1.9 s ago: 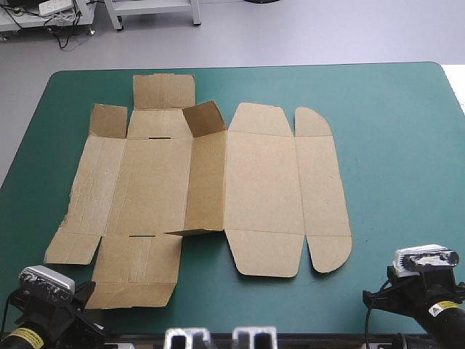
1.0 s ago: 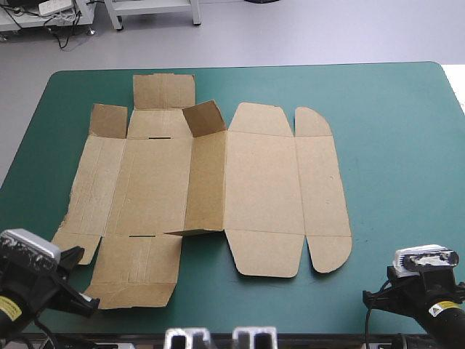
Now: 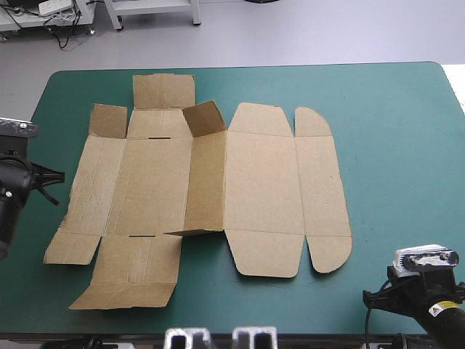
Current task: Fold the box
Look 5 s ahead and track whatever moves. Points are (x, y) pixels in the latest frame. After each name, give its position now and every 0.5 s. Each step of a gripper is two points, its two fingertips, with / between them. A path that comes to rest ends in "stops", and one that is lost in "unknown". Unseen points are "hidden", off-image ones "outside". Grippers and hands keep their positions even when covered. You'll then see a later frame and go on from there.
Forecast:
brown cardboard box: (203, 189) (203, 189) (203, 189) (203, 189) (203, 189) (204, 189) (205, 189) (222, 190) (242, 190) (251, 196) (254, 205)
left gripper: (16, 172)/(22, 172) (23, 182)/(26, 184) (29, 192)/(30, 197) (48, 194)/(35, 206) (61, 196)/(41, 211) (78, 197)/(64, 209) (100, 196)/(95, 202) (128, 161)/(126, 166) (156, 120)/(158, 124) (182, 109)/(184, 114) (207, 114)/(208, 119)
right gripper: (398, 281)/(403, 280) (398, 281)/(403, 280) (398, 281)/(403, 280) (398, 281)/(403, 280) (398, 281)/(403, 280) (398, 281)/(403, 280) (398, 281)/(403, 280) (398, 281)/(403, 280) (398, 281)/(403, 280) (401, 250)/(406, 248) (405, 204)/(409, 200)

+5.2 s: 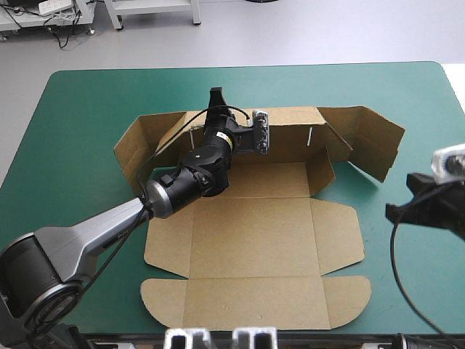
brown cardboard box: (256, 209) (259, 208) (259, 208) (256, 208) (250, 209) (249, 208) (254, 204) (260, 200) stops
left gripper: (219, 116)/(219, 121) (221, 116)/(222, 121) (222, 116)/(222, 121) (221, 115)/(222, 120) (221, 115)/(221, 120) (219, 115)/(219, 120) (218, 115)/(219, 120) (218, 114)/(219, 119) (217, 114)/(218, 119) (218, 113)/(219, 121) (231, 102)/(234, 136)
right gripper: (408, 182)/(411, 176) (384, 109)/(386, 104) (358, 98)/(360, 93) (344, 128)/(345, 124) (336, 155)/(336, 150) (336, 166)/(336, 162) (323, 154)/(325, 151) (309, 143)/(314, 139) (305, 134)/(311, 131) (307, 130)/(312, 128) (307, 130)/(313, 128)

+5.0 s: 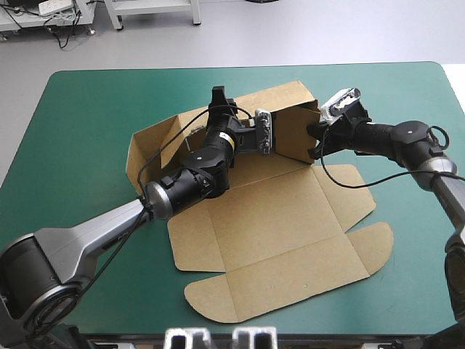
brown cardboard box: (262, 197) (260, 200) (262, 212) (257, 227) (254, 228) (253, 224) (253, 224) (253, 224) (258, 209) (275, 164) (262, 141)
left gripper: (230, 102)/(232, 137) (243, 102)/(250, 134) (167, 89)/(188, 110) (91, 96)/(122, 103) (77, 102)/(110, 109) (83, 107)/(115, 116) (82, 110)/(114, 120) (78, 115)/(110, 124) (76, 110)/(102, 118) (74, 92)/(79, 99) (95, 96)/(96, 101)
right gripper: (307, 130)/(312, 128) (311, 133)/(317, 130) (315, 142)/(321, 140) (316, 158)/(321, 157) (310, 158)/(316, 157) (307, 144)/(317, 144) (314, 136)/(332, 135) (310, 154)/(325, 150) (314, 148)/(322, 146) (345, 100)/(353, 99) (369, 71)/(379, 72)

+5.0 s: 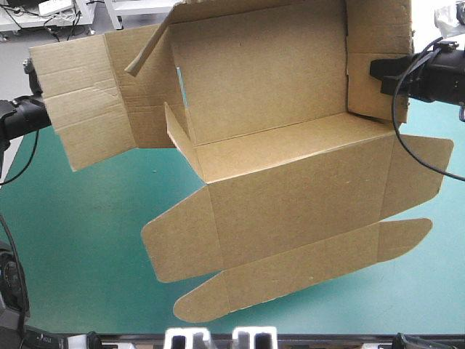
brown cardboard box: (262, 140) (265, 137) (266, 137) (262, 142) (259, 144) (258, 145) (250, 141) (239, 150) (227, 165) (226, 186) (231, 212)
left gripper: (96, 96)/(97, 101) (124, 88)/(126, 93) (148, 85)/(149, 90) (166, 89)/(167, 96) (174, 95)/(179, 105) (176, 102)/(187, 117) (177, 104)/(184, 113) (164, 109)/(169, 113) (147, 115)/(152, 116) (149, 127)/(154, 127) (163, 144)/(168, 144)
right gripper: (371, 69)/(381, 71) (362, 64)/(372, 65) (348, 63)/(357, 65) (327, 70)/(336, 72) (316, 73)/(324, 75) (311, 74)/(319, 76) (306, 74)/(314, 76) (299, 88)/(307, 90) (292, 108)/(299, 108) (289, 128)/(296, 127) (288, 148)/(295, 147)

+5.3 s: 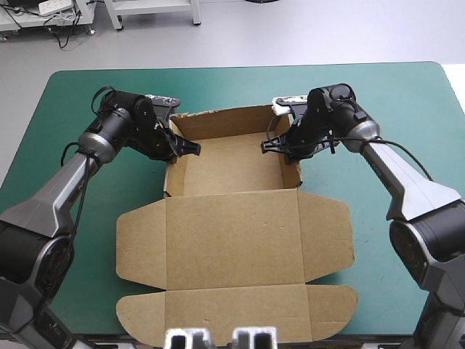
brown cardboard box: (234, 227) (237, 226) (234, 225) (232, 223) (232, 223) (232, 223) (232, 223) (276, 215) (345, 203) (378, 198) (378, 198)
left gripper: (171, 153)/(177, 153) (174, 154)/(181, 155) (169, 155)/(182, 157) (160, 150)/(184, 152) (152, 133)/(178, 136) (114, 151)/(140, 156) (78, 179)/(102, 185) (53, 228)/(62, 232) (52, 228)/(60, 231) (49, 228)/(58, 230) (46, 227)/(54, 230)
right gripper: (288, 160)/(294, 159) (286, 162)/(294, 160) (280, 162)/(297, 159) (277, 158)/(301, 153) (283, 146)/(306, 142) (283, 148)/(305, 144) (283, 151)/(302, 147) (320, 142)/(326, 140) (403, 152)/(410, 152) (447, 156)/(457, 156) (435, 155)/(452, 155)

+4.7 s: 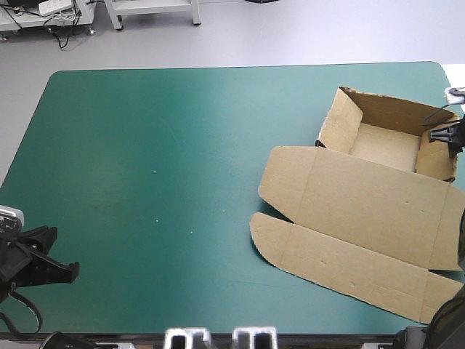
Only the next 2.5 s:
left gripper: (47, 227)/(56, 230) (45, 227)/(53, 230) (80, 249)/(86, 252) (103, 264)/(109, 267) stops
right gripper: (451, 155)/(464, 154) (419, 154)/(440, 155) (407, 216)/(421, 216) (401, 260)/(409, 259) (398, 270)/(404, 268) (398, 270)/(404, 268)

